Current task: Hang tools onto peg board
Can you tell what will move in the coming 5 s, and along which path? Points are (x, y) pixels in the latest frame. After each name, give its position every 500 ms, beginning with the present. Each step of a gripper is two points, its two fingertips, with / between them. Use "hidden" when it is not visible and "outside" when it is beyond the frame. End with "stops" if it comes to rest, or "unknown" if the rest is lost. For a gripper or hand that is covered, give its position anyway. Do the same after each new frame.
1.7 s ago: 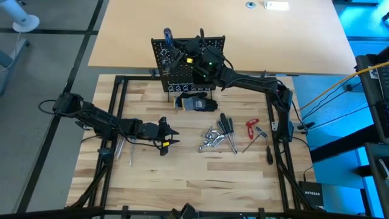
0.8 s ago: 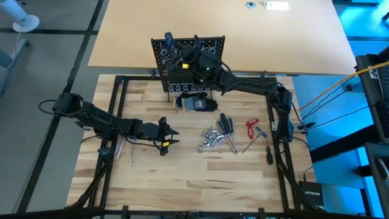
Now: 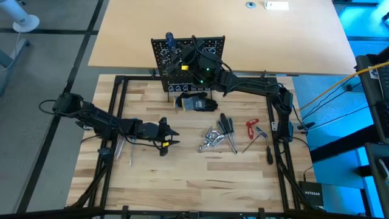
gray-handled screwdriver: (232, 131) (232, 131) (232, 131) (232, 131) (232, 131) (232, 131) (232, 131) (232, 131) (231, 131) (229, 128) (220, 113)
robot's right gripper: (168, 47)/(174, 42) (170, 49)/(179, 41) (187, 79)/(193, 67) (210, 127)/(213, 116) (231, 129)/(236, 121) (232, 126)/(238, 120) (230, 128)/(237, 123) (230, 127)/(237, 122) (232, 127)/(236, 124) (231, 123)/(233, 120) (217, 106)/(219, 103)

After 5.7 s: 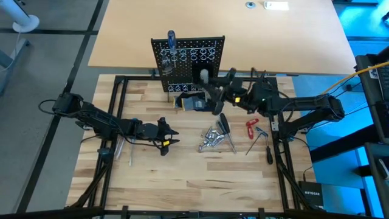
gray-handled screwdriver: (205, 84) (202, 67) (199, 50) (196, 40) (191, 34) (187, 31) (187, 31) (187, 30) (183, 36) (181, 42) (181, 45)
robot's right gripper: (202, 82)/(204, 77) (208, 63)/(210, 59) (204, 49)/(206, 45) (191, 36)/(193, 32) (188, 30)/(191, 26) (186, 28)/(188, 24) (182, 32)/(184, 28) (185, 27)/(187, 23) (179, 35)/(181, 32) (179, 41)/(181, 37) (178, 44)/(180, 40)

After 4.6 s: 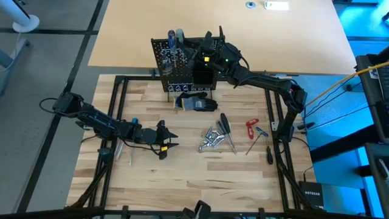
robot's right gripper: (179, 41)/(181, 37) (178, 44)/(180, 40) (180, 43)/(186, 35) (185, 48)/(191, 38) (199, 74)/(204, 60) (217, 133)/(218, 119) (224, 152)/(225, 140) (227, 137)/(232, 127) (226, 126)/(231, 120) (224, 127)/(229, 122) (225, 126)/(228, 123)

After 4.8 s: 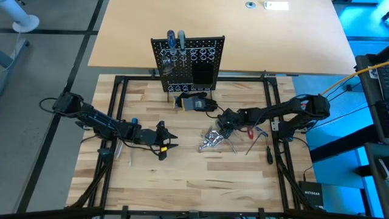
black-handled screwdriver: (229, 126) (220, 127) (212, 128) (199, 135) (193, 138) (191, 138) (191, 137) (191, 137) (189, 137) (185, 139) (190, 131)
robot's left gripper: (178, 138)/(178, 145) (178, 138)/(178, 145) (182, 137)/(183, 143) (185, 131)/(185, 138) (187, 132)/(187, 136) (186, 134)/(185, 140) (181, 138)/(181, 141) (182, 138)/(182, 138) (182, 136)/(182, 136) (181, 137)/(181, 137) (176, 133)/(176, 133)
robot's right gripper: (225, 126)/(228, 123) (226, 125)/(229, 122) (209, 125)/(211, 121) (194, 138)/(194, 133) (187, 140)/(187, 135) (187, 140)/(187, 135) (187, 139)/(187, 134) (187, 140)/(187, 135) (186, 139)/(186, 134) (181, 143)/(180, 137) (186, 134)/(186, 128)

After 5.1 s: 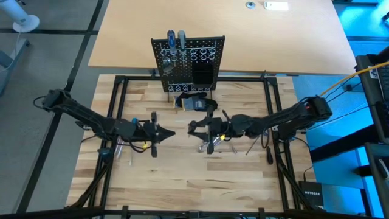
black-handled screwdriver: (191, 128) (190, 118) (189, 108) (192, 95) (200, 66) (217, 34) (216, 35) (215, 37) (213, 40) (212, 44) (213, 46)
robot's right gripper: (188, 131)/(188, 125) (190, 121)/(191, 116) (187, 111)/(188, 105) (187, 94)/(189, 88) (195, 62)/(198, 56) (212, 31)/(216, 27) (212, 32)/(217, 27) (210, 35)/(214, 31) (209, 39)/(213, 35) (208, 43)/(212, 39) (208, 47)/(214, 42)

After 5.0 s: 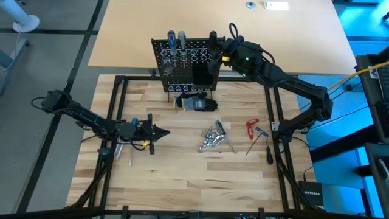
gray and black screwdriver: (224, 133) (224, 133) (224, 133) (224, 133) (224, 133) (224, 133) (224, 133) (224, 132) (223, 129) (222, 125) (207, 113)
robot's right gripper: (208, 47)/(214, 42) (214, 44)/(223, 36) (215, 99)/(220, 87) (218, 122)/(222, 112) (220, 129)/(225, 120) (221, 130)/(226, 124) (219, 132)/(224, 125) (219, 131)/(223, 126) (220, 129)/(222, 126) (215, 125)/(217, 122) (200, 115)/(202, 112)

